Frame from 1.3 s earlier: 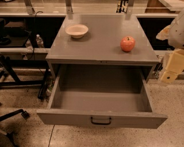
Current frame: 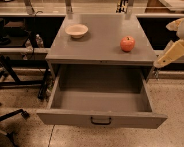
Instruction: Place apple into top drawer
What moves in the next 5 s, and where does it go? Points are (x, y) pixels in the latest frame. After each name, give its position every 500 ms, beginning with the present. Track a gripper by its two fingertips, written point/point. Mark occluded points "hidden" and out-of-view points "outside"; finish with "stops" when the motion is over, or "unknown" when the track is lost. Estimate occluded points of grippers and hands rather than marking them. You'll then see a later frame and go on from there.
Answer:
red apple: (128, 44) (128, 44) (128, 44) (128, 44) (128, 44) (128, 44) (126, 44) (126, 46) (125, 47) (127, 54) (124, 67)
robot gripper: (156, 65)/(167, 27) (147, 57)/(156, 29) (137, 50)/(144, 32) (128, 46)/(134, 35) (122, 49)/(128, 37) (121, 47)/(125, 39) (119, 47)/(122, 40) (119, 49)/(121, 42) (119, 50)/(121, 43) (120, 57)/(122, 50) (116, 70)/(118, 62)

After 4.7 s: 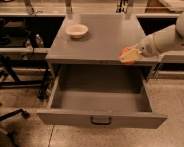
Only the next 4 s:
red apple: (128, 56) (122, 72) (116, 84) (112, 85) (110, 86) (108, 88) (109, 89) stops
robot gripper: (120, 60)/(122, 52) (114, 75)/(116, 68) (108, 86)/(111, 79) (105, 88)/(107, 81) (103, 89)/(105, 83) (101, 90)/(103, 84) (99, 92)/(103, 84) (99, 93)/(105, 83) (105, 91)/(111, 84)

